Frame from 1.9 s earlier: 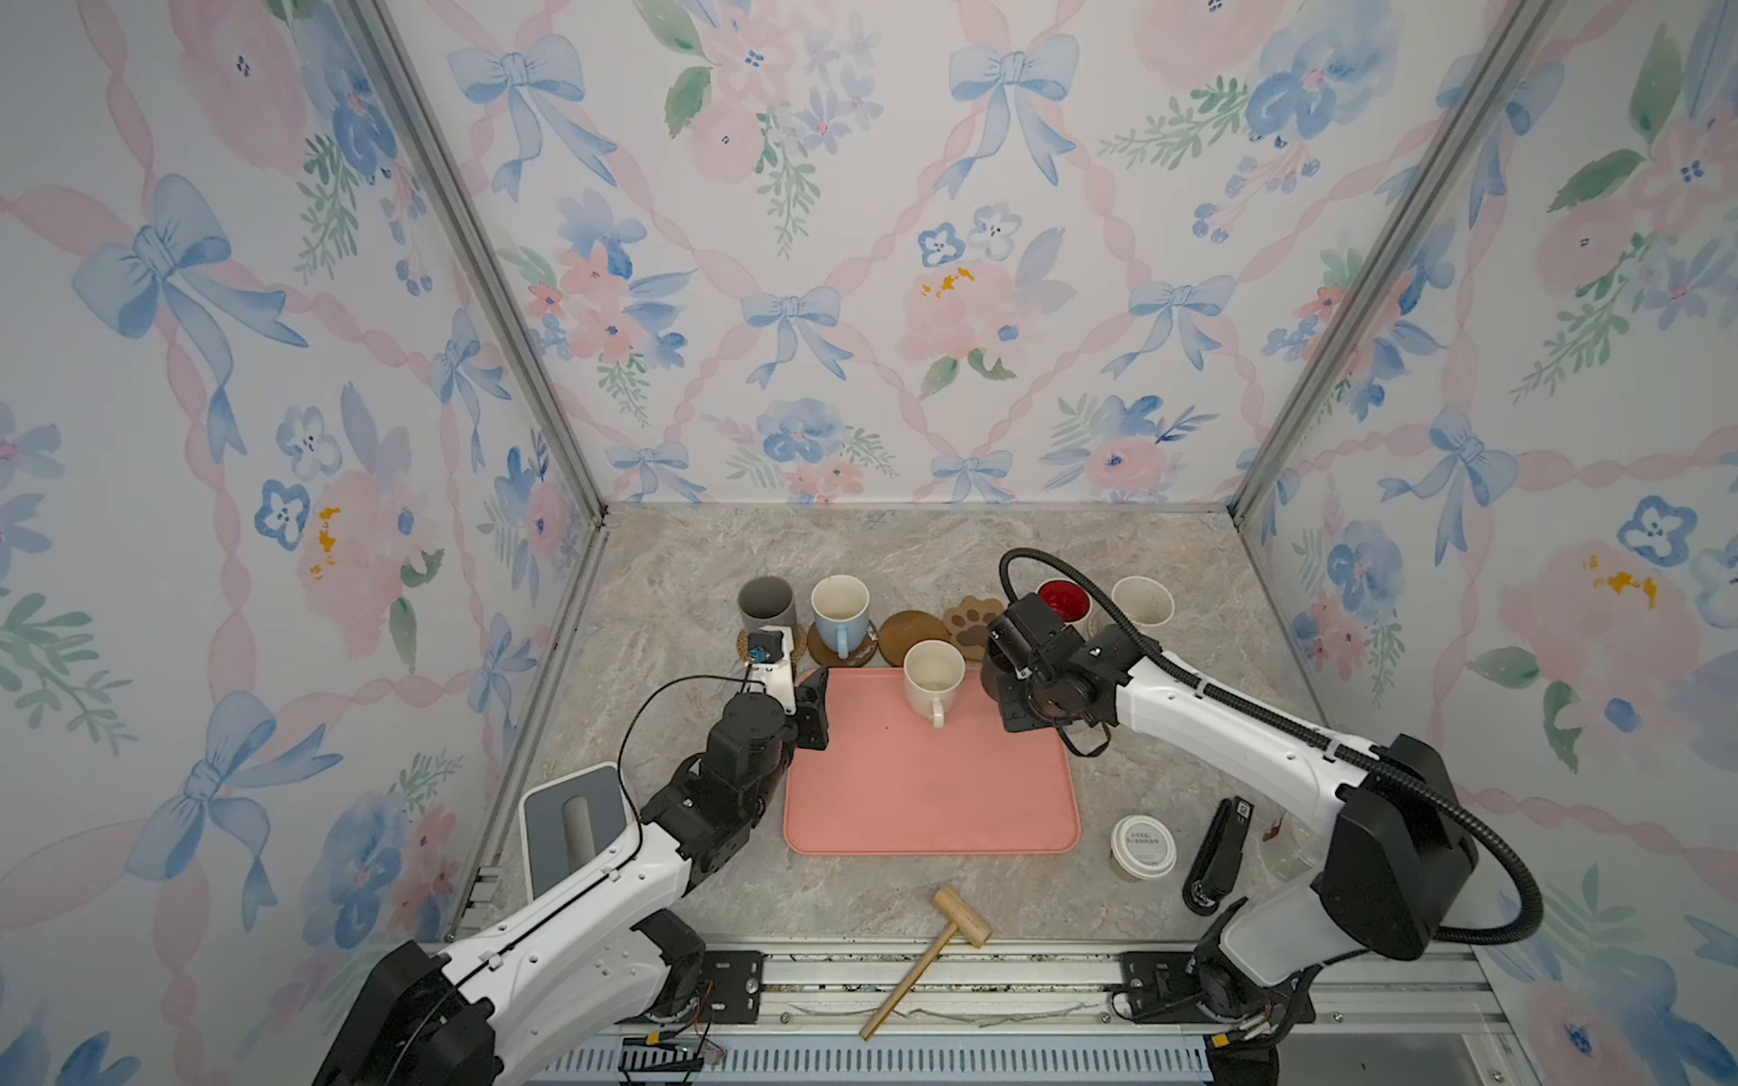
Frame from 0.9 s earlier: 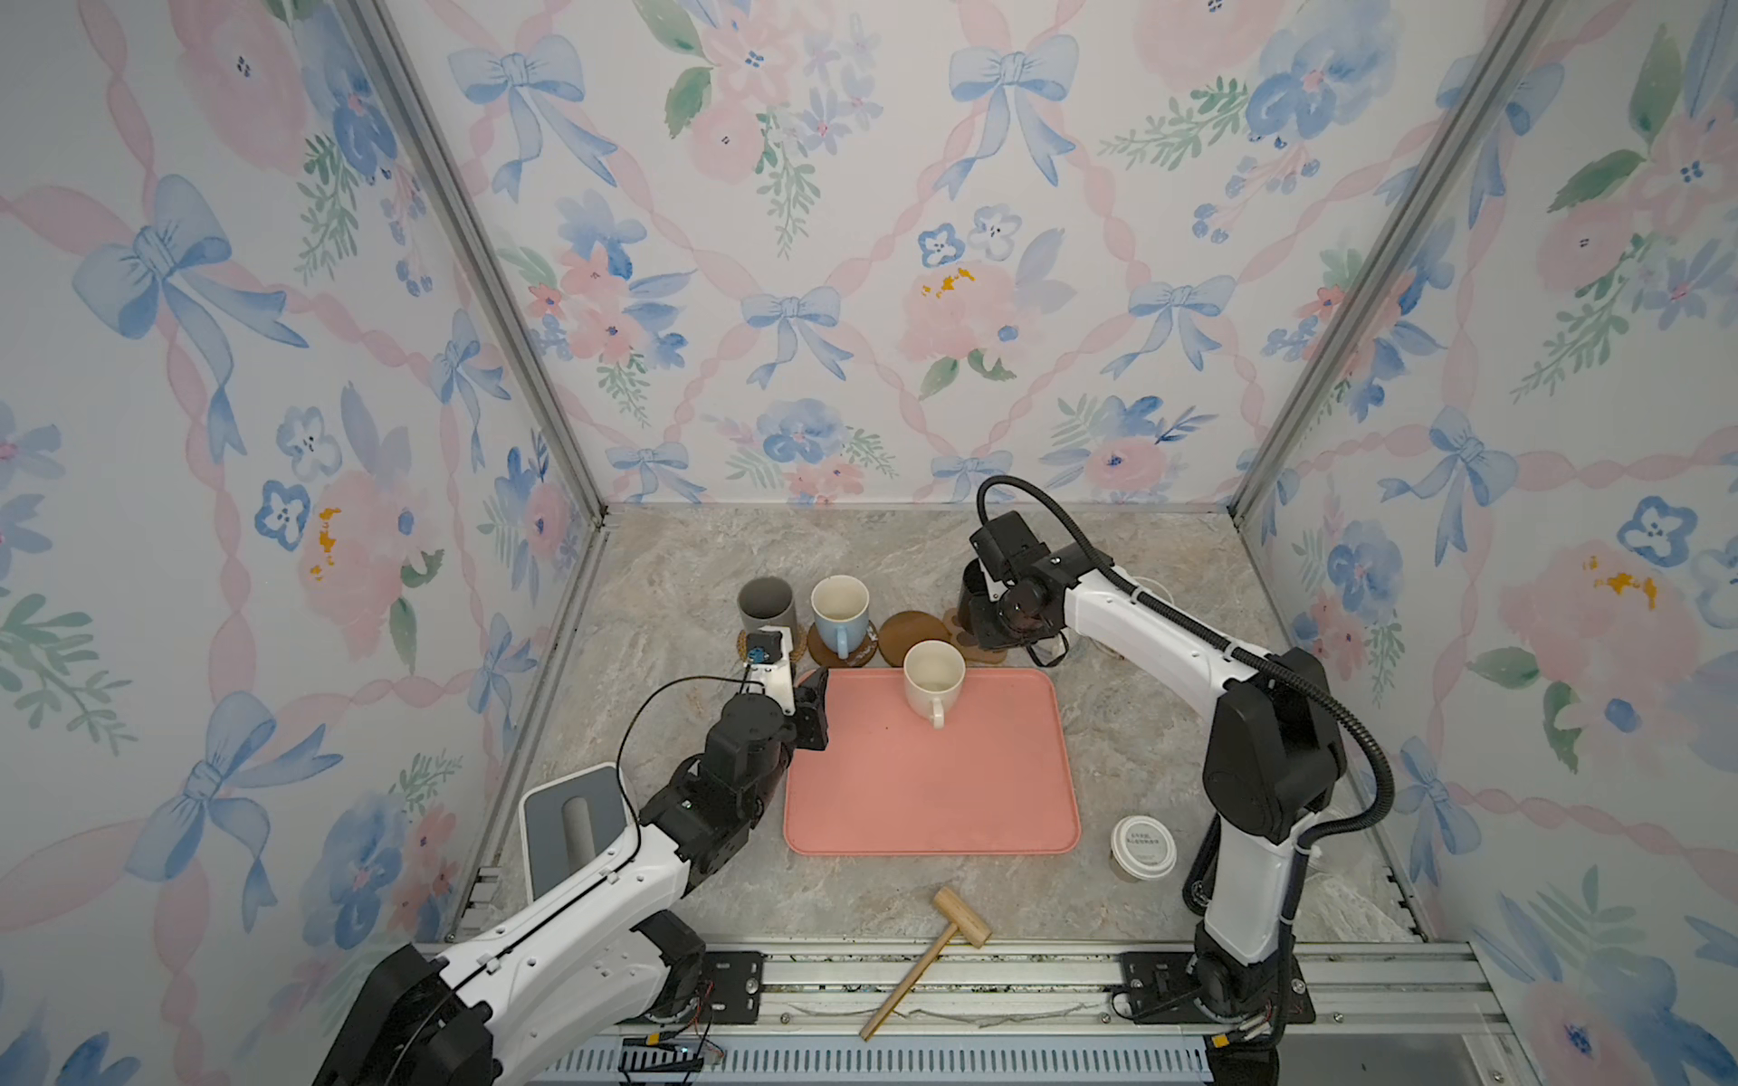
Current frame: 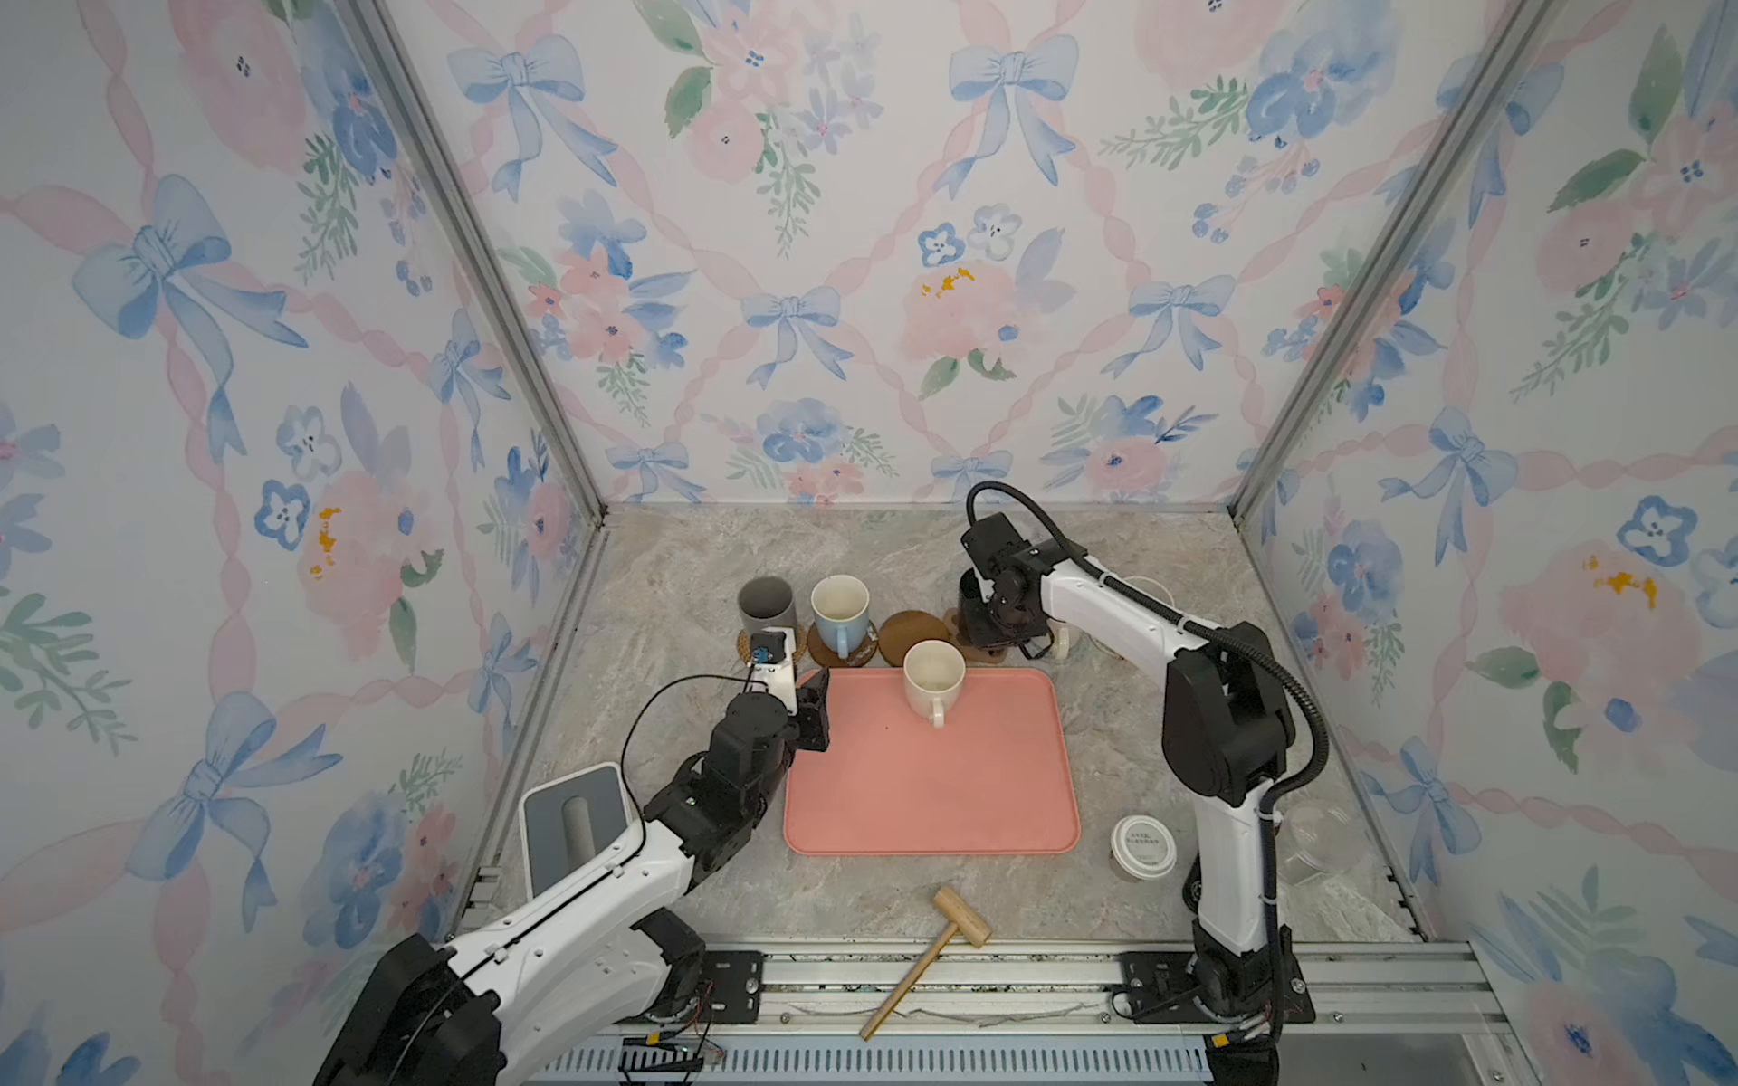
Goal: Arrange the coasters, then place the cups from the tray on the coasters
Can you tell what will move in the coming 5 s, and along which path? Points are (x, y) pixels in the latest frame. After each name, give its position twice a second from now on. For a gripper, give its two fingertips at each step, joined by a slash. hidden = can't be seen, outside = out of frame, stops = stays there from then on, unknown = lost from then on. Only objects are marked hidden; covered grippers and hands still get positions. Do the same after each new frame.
robot's left gripper: (798, 670)/(825, 672) (798, 670)/(825, 672) (798, 670)/(825, 672) (797, 669)/(824, 672) (799, 670)/(825, 672) (819, 666)/(845, 670) (869, 667)/(897, 674) (872, 678)/(910, 687) (902, 681)/(950, 691) (914, 694)/(964, 704) (915, 706)/(961, 713)
robot's right gripper: (988, 637)/(996, 636) (989, 639)/(997, 638) (989, 643)/(997, 642) (987, 645)/(999, 643) (983, 647)/(1012, 644) (993, 625)/(1028, 623) (975, 598)/(1011, 599) (1002, 613)/(1044, 617) (1021, 619)/(1067, 625) stops

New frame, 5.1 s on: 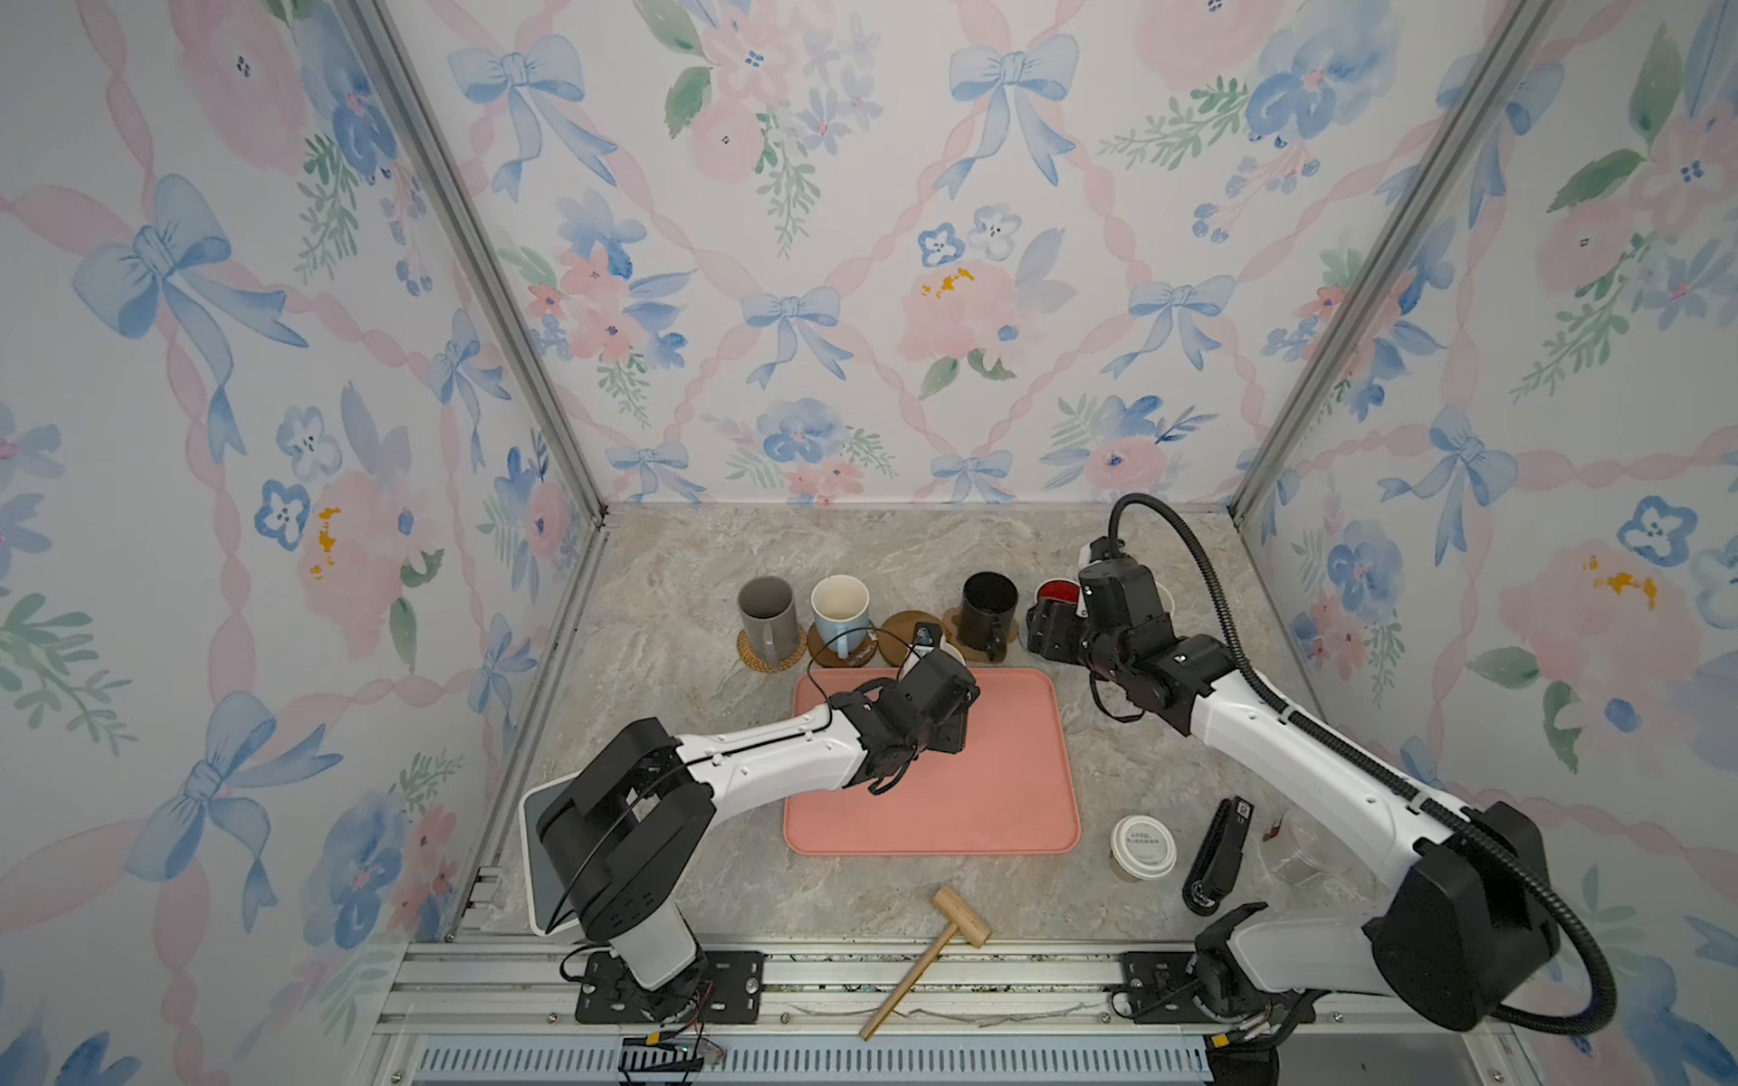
cream mug: (934, 679) (934, 679) (934, 679) (934, 677) (931, 675) (931, 671) (931, 665) (934, 650) (928, 621) hidden hidden
robot's left gripper: (916, 705)/(961, 711) (917, 708)/(955, 712) (903, 707)/(939, 710) (896, 709)/(931, 712) (904, 704)/(934, 706) (916, 705)/(927, 706) (918, 704)/(924, 705) (923, 684)/(929, 686) (916, 652)/(922, 652) stops

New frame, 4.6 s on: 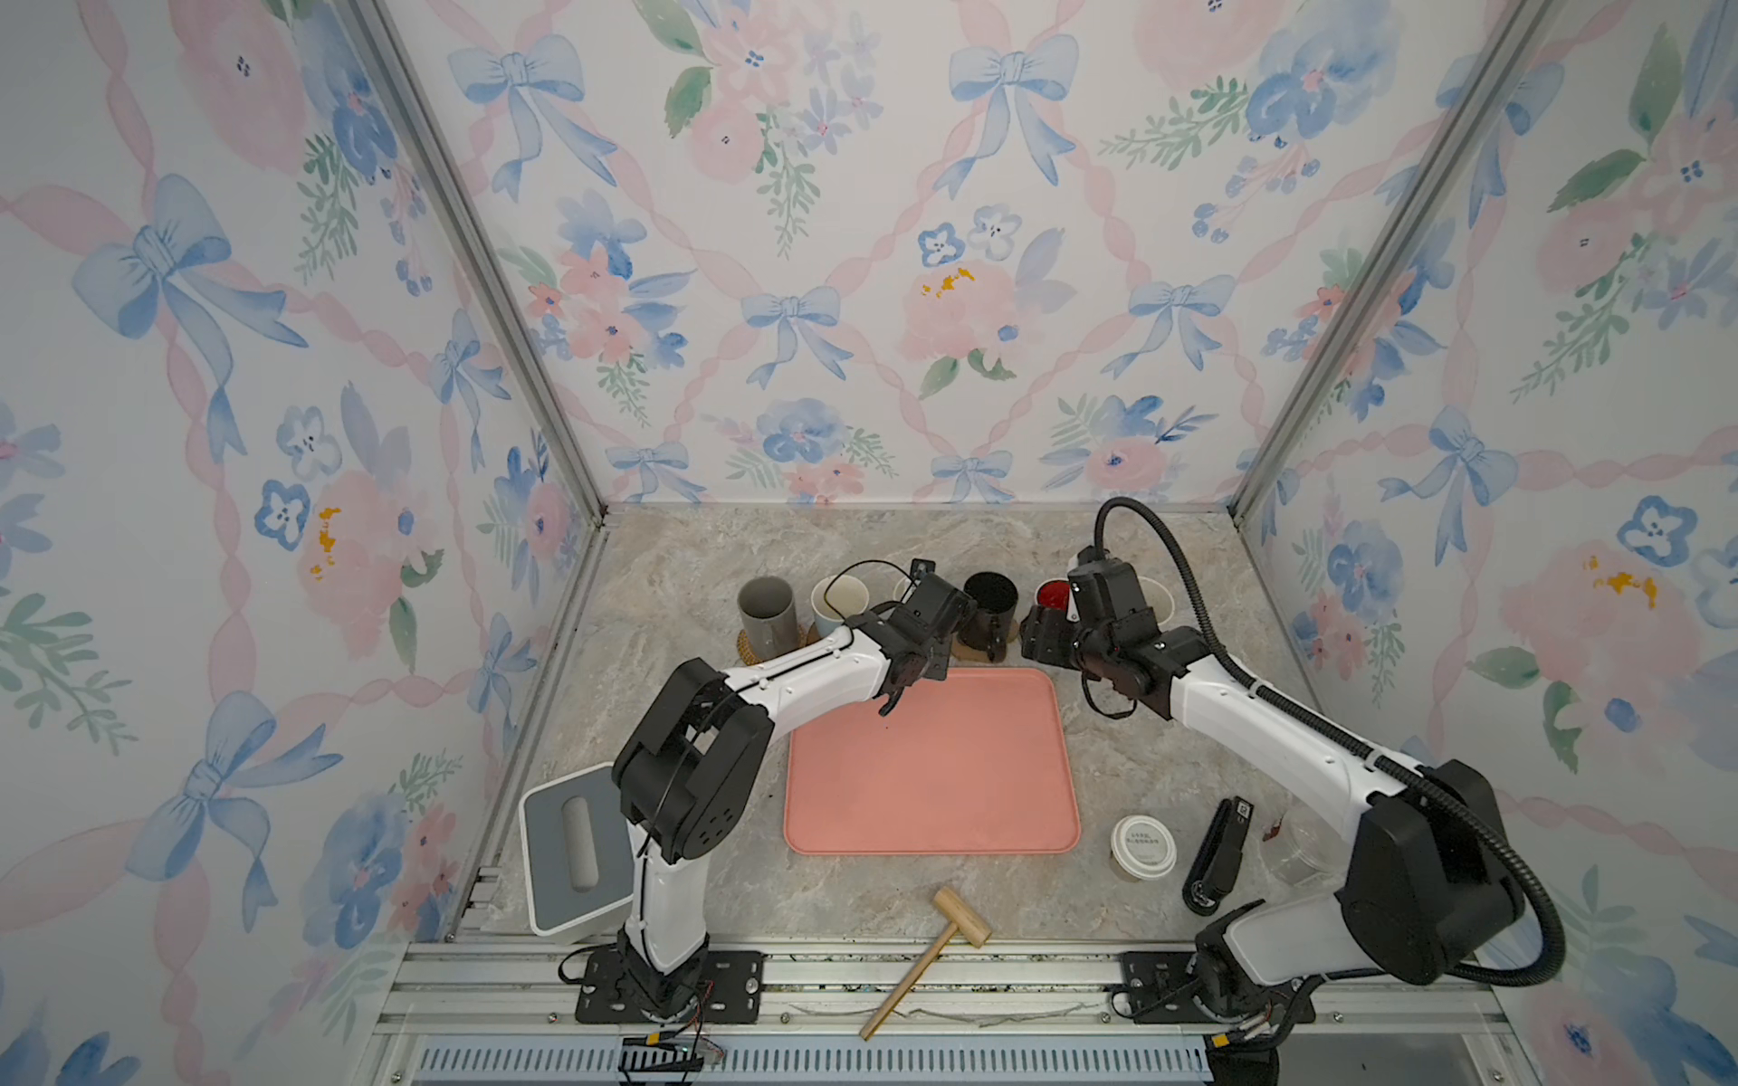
robot's left gripper: (913, 642)/(919, 643) (907, 646)/(912, 647) (906, 646)/(912, 647) (900, 643)/(918, 646) (896, 638)/(919, 642) (892, 613)/(919, 616) (830, 612)/(862, 615) (716, 657)/(780, 657) (656, 686)/(730, 673) (640, 700)/(712, 684) (636, 680)/(709, 666)
robot's right gripper: (1023, 627)/(1066, 636) (1025, 626)/(1068, 636) (1026, 626)/(1069, 635) (1026, 626)/(1069, 635) (1026, 626)/(1069, 635) (1027, 623)/(1071, 633) (1050, 623)/(1101, 631) (1078, 650)/(1147, 646) (1141, 663)/(1210, 672) (1130, 660)/(1195, 670) (1130, 648)/(1193, 656)

